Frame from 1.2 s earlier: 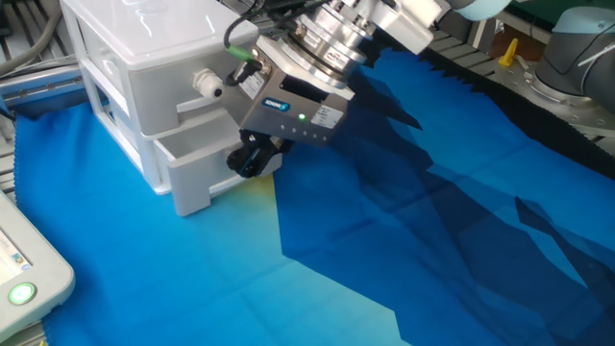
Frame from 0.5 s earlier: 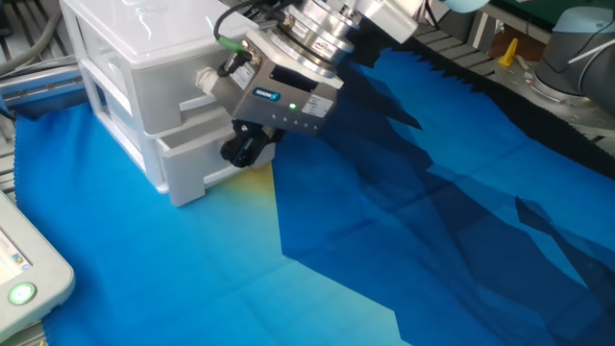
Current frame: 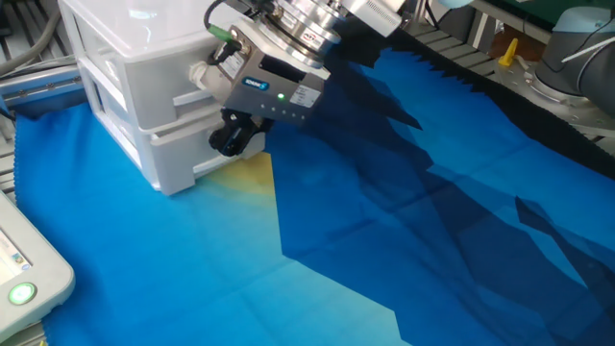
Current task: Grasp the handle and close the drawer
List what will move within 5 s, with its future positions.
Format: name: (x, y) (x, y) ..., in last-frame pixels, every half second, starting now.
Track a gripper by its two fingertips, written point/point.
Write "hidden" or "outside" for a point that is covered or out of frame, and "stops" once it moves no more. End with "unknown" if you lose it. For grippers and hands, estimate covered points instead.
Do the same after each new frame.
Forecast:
white plastic drawer cabinet: (157, 82) (160, 83) (160, 83) (160, 83) (162, 83) (170, 83) stops
gripper: (221, 144)/(217, 143) (224, 138)/(220, 137) (237, 130)/(233, 130) (227, 151)/(222, 152) (231, 138)/(227, 139) (265, 134)/(219, 146) (269, 143)/(188, 164) (219, 170)/(213, 170) (291, 144)/(284, 143) (368, 149)/(362, 147) (421, 94)/(415, 92)

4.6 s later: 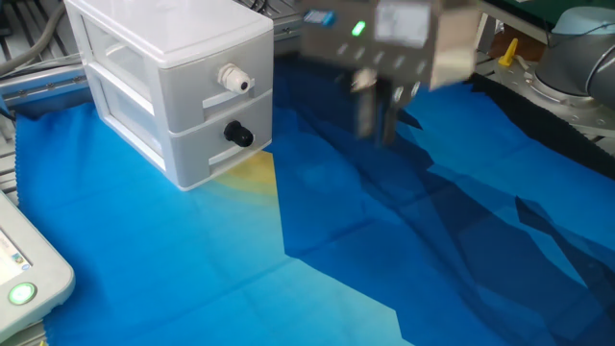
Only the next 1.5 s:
gripper: (381, 135)/(375, 133) (417, 83)/(412, 81) (386, 87)/(381, 85) (405, 99)/(400, 96)

